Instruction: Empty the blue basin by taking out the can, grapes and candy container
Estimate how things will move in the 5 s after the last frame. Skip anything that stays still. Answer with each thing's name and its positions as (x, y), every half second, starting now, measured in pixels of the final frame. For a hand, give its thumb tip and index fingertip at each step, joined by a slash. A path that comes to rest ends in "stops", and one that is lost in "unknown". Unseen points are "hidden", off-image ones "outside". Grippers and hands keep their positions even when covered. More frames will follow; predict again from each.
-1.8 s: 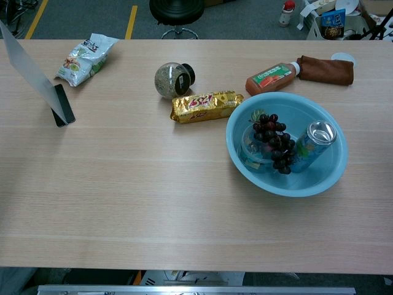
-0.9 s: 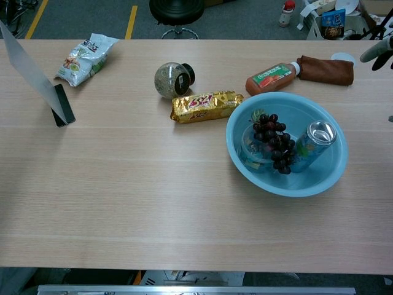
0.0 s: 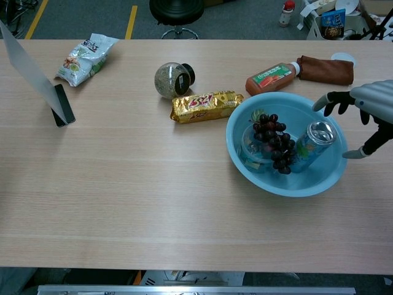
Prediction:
blue drink can: (312, 147) (312, 147) (312, 147) (311, 146) (314, 136) (339, 80) (351, 53) (340, 74) (335, 88) (337, 95) (335, 95)
five-fingered robot hand: (343, 155)/(314, 110) (334, 156)/(309, 113) (325, 155)/(306, 124) (321, 151)/(305, 126) (323, 141)/(309, 113) (353, 85)/(339, 56) (365, 57)/(356, 25) (349, 75)/(345, 46) (341, 91)/(337, 65) (341, 100)/(337, 74) (346, 92)/(337, 65)

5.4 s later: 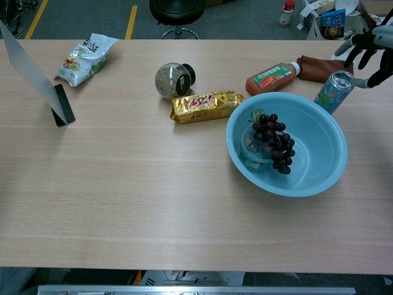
bunch of dark grapes: (274, 141) (274, 141) (274, 141) (274, 141) (274, 141) (272, 142) (273, 145) (271, 143) (268, 122) (262, 81) (241, 63)
five-fingered robot hand: (351, 82)/(336, 55) (339, 94)/(308, 54) (314, 126)/(272, 85) (297, 143)/(254, 108) (292, 147)/(251, 117) (279, 140)/(253, 120) (279, 137)/(257, 124) (276, 132)/(260, 123) (274, 107)/(266, 101) (272, 67)/(267, 61) (254, 49)/(249, 43)

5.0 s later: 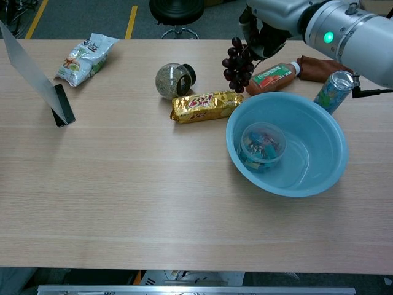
bunch of dark grapes: (241, 63) (205, 87) (217, 107) stops
five-fingered robot hand: (254, 49)/(249, 43) (216, 61)/(203, 50) (230, 92)/(189, 36) (280, 129)/(233, 77) (289, 153)/(243, 107) (289, 163)/(244, 121) (286, 163)/(239, 122) (280, 167)/(236, 124) (280, 168)/(235, 125) (281, 165)/(240, 127) (281, 158)/(245, 123)

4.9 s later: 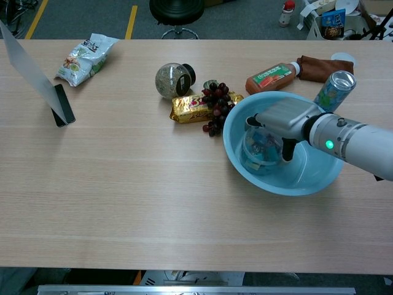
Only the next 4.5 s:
clear plastic candy container: (262, 151) (261, 123) (222, 111) (188, 123) (177, 142) (179, 148) stops
five-fingered robot hand: (282, 162)/(246, 128) (277, 142)/(242, 101) (240, 128)/(205, 84) (206, 139)/(174, 97) (193, 155)/(160, 118) (195, 156)/(157, 114) (210, 132)/(172, 80) (268, 94)/(238, 23) (347, 92)/(335, 7) outside

